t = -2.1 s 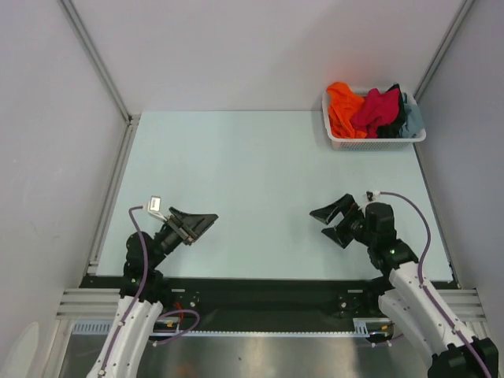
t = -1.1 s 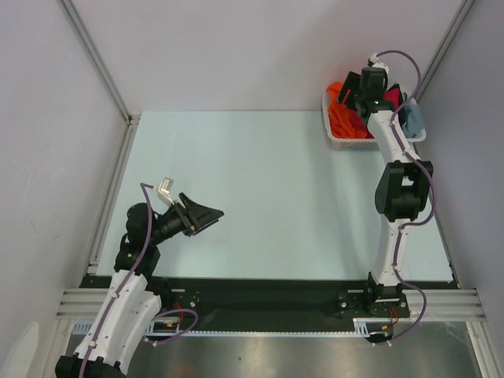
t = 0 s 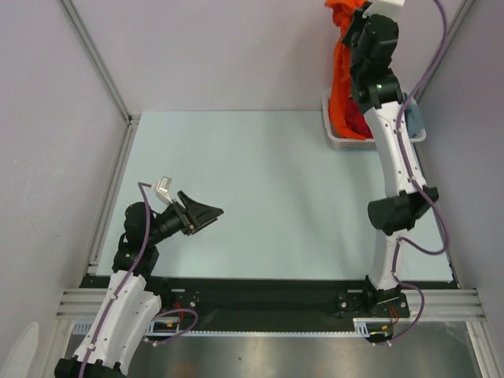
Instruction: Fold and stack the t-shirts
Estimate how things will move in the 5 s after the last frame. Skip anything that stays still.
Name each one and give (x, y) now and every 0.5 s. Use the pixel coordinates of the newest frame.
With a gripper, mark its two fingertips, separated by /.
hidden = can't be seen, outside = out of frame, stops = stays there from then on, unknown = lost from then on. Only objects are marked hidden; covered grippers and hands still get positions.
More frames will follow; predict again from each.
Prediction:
orange t-shirt: (346, 71) (313, 134) (286, 216) (286, 216) (287, 215) (289, 194) (299, 171) (321, 177) (330, 192) (286, 210) (272, 213)
robot's left gripper: (216, 216)/(222, 209) (206, 210)/(216, 208) (219, 229)/(230, 221) (253, 237)/(263, 233) (268, 230)/(268, 230) (218, 179)/(218, 179) (179, 159)/(179, 159) (175, 159)/(175, 159) (191, 183)/(191, 183) (183, 208)/(183, 208) (171, 189)/(191, 177)
robot's right gripper: (356, 17)/(356, 17) (306, 99)/(319, 98) (290, 237)/(312, 236) (291, 247)/(305, 243) (301, 238)/(301, 238) (335, 165)/(335, 165) (409, 106)/(409, 106) (479, 67)/(479, 67) (489, 37)/(489, 37) (271, 109)/(277, 108) (293, 161)/(313, 161)

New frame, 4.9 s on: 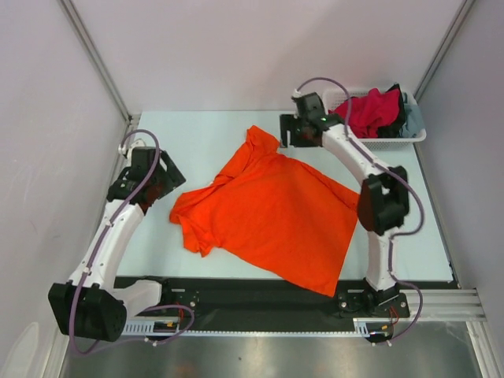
orange t-shirt: (272, 213) (272, 213) (272, 212) (268, 205) (268, 200) stops
robot's left gripper: (159, 192)/(180, 178) (222, 195)/(234, 191) (226, 176)/(236, 171) (223, 158)/(234, 150) (179, 150)/(199, 140) (195, 216)/(215, 211) (194, 224)/(208, 219) (196, 228)/(206, 226) (197, 232)/(205, 230) (200, 231)/(200, 231) (198, 219)/(198, 219)
robot's right gripper: (282, 146)/(301, 146) (314, 217)/(331, 219) (322, 214)/(339, 218) (323, 190)/(339, 194) (313, 178)/(337, 180) (312, 212)/(337, 215) (314, 242)/(335, 246) (313, 243)/(334, 247) (314, 246)/(335, 251) (315, 251)/(335, 257) (322, 265)/(335, 271)

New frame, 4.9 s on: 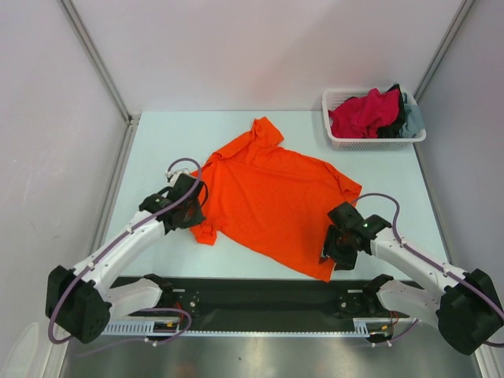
orange t-shirt: (269, 199) (269, 199) (270, 199) (270, 198) (272, 194) (248, 176) (182, 197) (209, 220) (262, 229) (279, 220) (279, 219)
robot's left gripper: (197, 220)/(197, 220) (198, 219)/(198, 219) (198, 216)/(198, 216) (198, 216)/(198, 216) (192, 199)/(192, 199) (151, 115)/(151, 115) (12, 93)/(12, 93) (35, 96)/(35, 96) (216, 128)/(216, 128) (225, 116)/(225, 116) (216, 126)/(216, 126)
robot's right gripper: (320, 262)/(334, 268) (320, 275)/(335, 281) (321, 277)/(332, 284) (324, 277)/(328, 280) (332, 258)/(332, 258) (345, 176)/(345, 176) (359, 157)/(359, 157) (352, 173)/(352, 173) (350, 173)/(350, 173) (367, 166)/(367, 166) (365, 157)/(365, 157)

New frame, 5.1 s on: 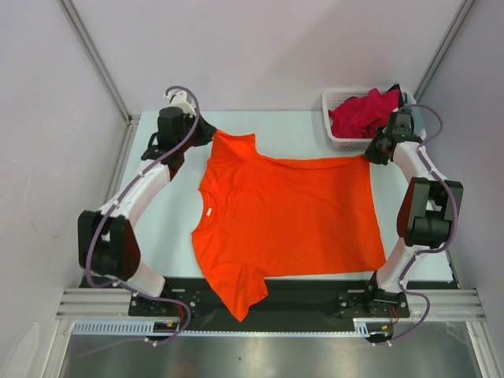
orange t-shirt: (279, 219) (282, 227) (282, 230) (281, 233) stops
robot's left gripper: (215, 129)/(215, 129) (221, 160)/(221, 160) (212, 179)/(212, 179) (210, 197)/(210, 197) (210, 209)/(210, 209) (211, 215)/(211, 215) (211, 219)/(211, 219) (211, 227)/(211, 226) (192, 195)/(209, 188) (205, 181)/(213, 177) (206, 183)/(212, 180)
robot's right gripper: (365, 159)/(365, 159) (369, 169)/(369, 169) (373, 170)/(373, 170) (370, 184)/(370, 184) (371, 187)/(371, 187) (370, 189)/(370, 189) (371, 191)/(371, 191) (370, 193)/(371, 194) (362, 170)/(379, 180) (359, 164)/(377, 173) (362, 172)/(377, 180)

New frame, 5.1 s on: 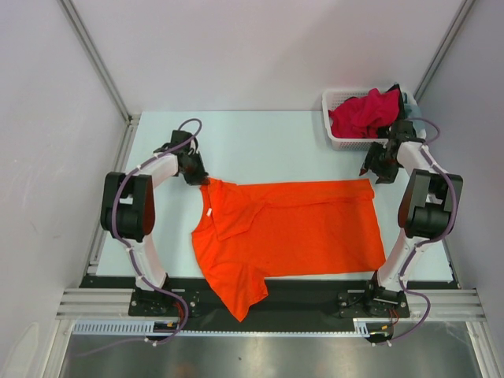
robot's left gripper: (208, 183)/(208, 182) (201, 182)/(201, 182) (197, 177)/(197, 177) (191, 159)/(191, 159) (191, 175)/(198, 172) (212, 211)/(217, 208) (215, 218)/(220, 215) (220, 217)/(221, 216) (219, 212)/(219, 212) (217, 210)/(217, 210) (216, 218)/(216, 218)
robot's right gripper: (361, 175)/(376, 182) (361, 184)/(370, 188) (365, 184)/(365, 184) (361, 174)/(361, 174) (367, 171)/(384, 179) (348, 177)/(364, 187) (347, 183)/(364, 192) (347, 187)/(364, 197) (358, 192)/(368, 201) (358, 190)/(365, 197) (358, 185)/(366, 193)

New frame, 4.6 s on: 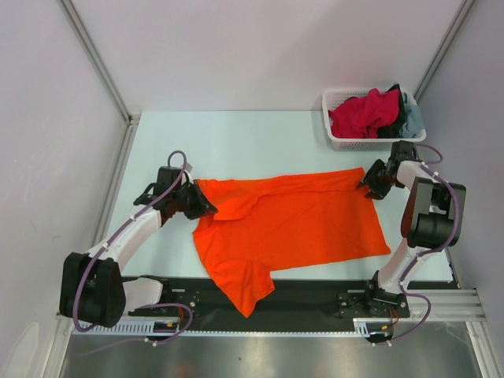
orange t-shirt: (280, 228) (280, 228) (280, 228) (280, 228) (280, 228) (280, 228) (280, 228) (280, 228) (274, 224) (260, 215) (254, 211)
robot's left gripper: (216, 211)/(216, 211) (216, 219)/(216, 219) (217, 223)/(217, 223) (216, 226)/(216, 226) (215, 223)/(215, 223) (202, 230)/(213, 223) (187, 183)/(206, 173) (195, 186)/(206, 182) (195, 185)/(195, 185) (182, 161)/(183, 161) (174, 164)/(186, 159)
robot's right gripper: (357, 188)/(366, 195) (358, 185)/(366, 193) (361, 185)/(364, 188) (367, 185)/(367, 185) (368, 185)/(368, 185) (366, 185)/(375, 191) (348, 172)/(365, 181) (347, 170)/(364, 178) (346, 170)/(364, 178) (338, 168)/(355, 177) (338, 179)/(350, 184)

